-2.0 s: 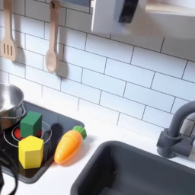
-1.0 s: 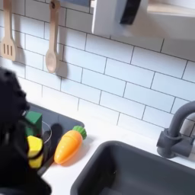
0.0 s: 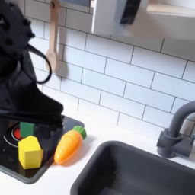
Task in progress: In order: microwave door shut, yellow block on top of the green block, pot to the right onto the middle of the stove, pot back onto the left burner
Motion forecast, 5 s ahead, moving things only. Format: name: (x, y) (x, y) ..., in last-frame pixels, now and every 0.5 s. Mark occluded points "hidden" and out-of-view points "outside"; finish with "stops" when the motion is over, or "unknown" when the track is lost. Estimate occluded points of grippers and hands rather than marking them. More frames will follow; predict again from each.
gripper: (23, 129) (24, 107) (33, 85) (21, 74) (8, 50) (2, 36) (4, 25) (11, 25) (16, 22) (16, 13) (19, 3)

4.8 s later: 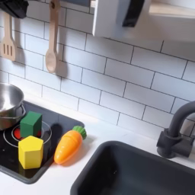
gripper: (19, 7) outside outside outside outside outside outside outside outside outside outside

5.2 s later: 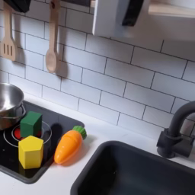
gripper: (22, 2) (10, 22) (9, 40) (5, 41) outside outside outside outside outside outside outside

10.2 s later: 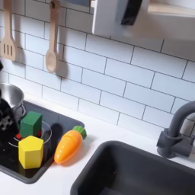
white microwave door with black handle: (146, 18) (146, 18) (146, 18) (146, 18) (146, 18) (146, 18) (146, 18) (146, 18) (146, 18) (147, 18) (148, 15)
gripper: outside outside outside outside (22, 122) (47, 116) (53, 124) (73, 133) (84, 128) (97, 126) (106, 118)

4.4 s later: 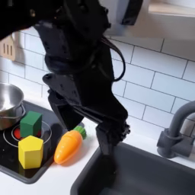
white microwave door with black handle: (146, 18) (148, 16) (149, 13) (152, 10) (154, 8) (155, 7) stops
gripper: (94, 127) (104, 119) (111, 106) (108, 83) (103, 75) (106, 74) (101, 75) (80, 77) (54, 87) (28, 101) (24, 108)

